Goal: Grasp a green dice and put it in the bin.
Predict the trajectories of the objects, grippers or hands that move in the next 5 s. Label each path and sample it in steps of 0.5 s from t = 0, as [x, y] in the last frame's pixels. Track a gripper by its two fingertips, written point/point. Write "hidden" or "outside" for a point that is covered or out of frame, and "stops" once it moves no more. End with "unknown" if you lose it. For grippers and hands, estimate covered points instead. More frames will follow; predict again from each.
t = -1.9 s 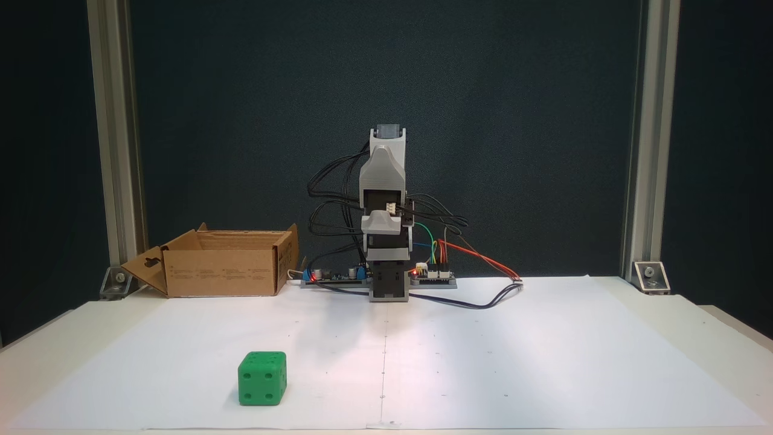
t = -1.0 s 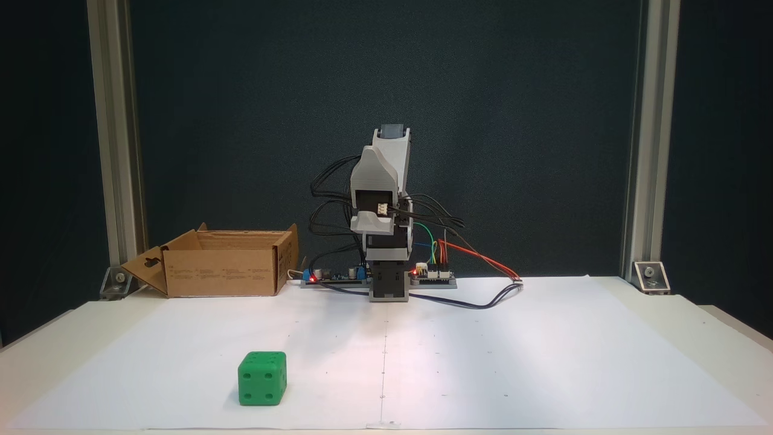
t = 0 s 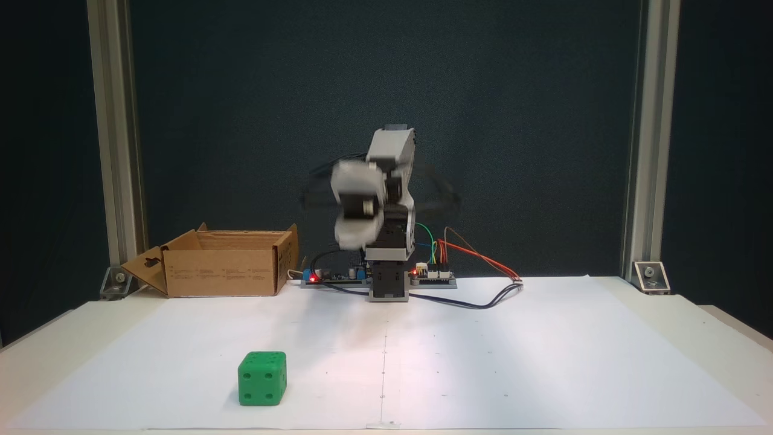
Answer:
gripper: [358, 127]/[355, 184] [350, 110]/[354, 168] [319, 203]/[337, 223] [275, 181]/[302, 207] [237, 233]/[260, 248] [242, 216]/[258, 238] [229, 289]/[248, 295] [223, 343]/[244, 337] [223, 346]/[244, 339] [225, 364]/[246, 353] [226, 372]/[246, 359]

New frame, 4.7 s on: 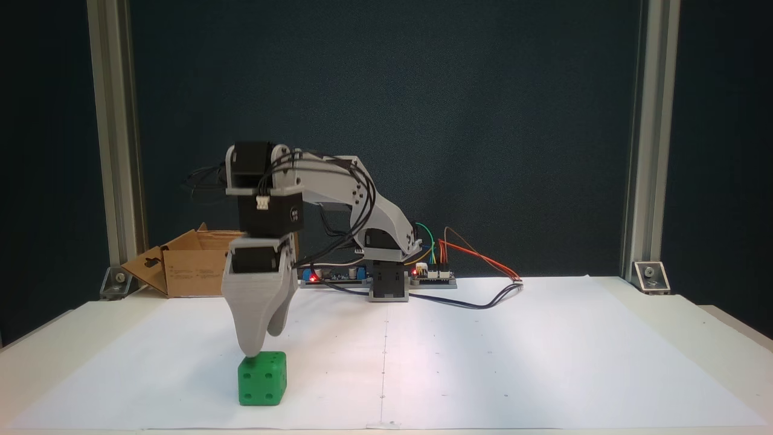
green dice: [262, 378] [262, 378] [262, 378] [263, 377] [265, 375] [267, 372] [269, 214] [210, 192] [233, 217] [227, 251] hidden
gripper: [225, 368]/[246, 356] [219, 373]/[241, 363] [220, 392]/[242, 378] [228, 423]/[248, 402] [231, 426]/[245, 411] [234, 420]/[246, 411] [239, 212]/[248, 226] [143, 184]/[166, 195] [195, 212]/[213, 217] [179, 225]/[213, 233] [147, 118]/[187, 152]

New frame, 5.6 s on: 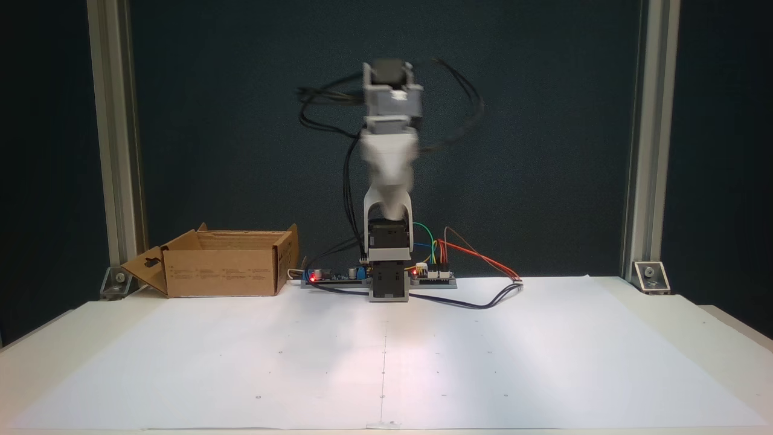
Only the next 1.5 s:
gripper: [391, 154]/[392, 193] [405, 183]/[404, 229] [370, 187]/[373, 239] [375, 148]/[375, 201]

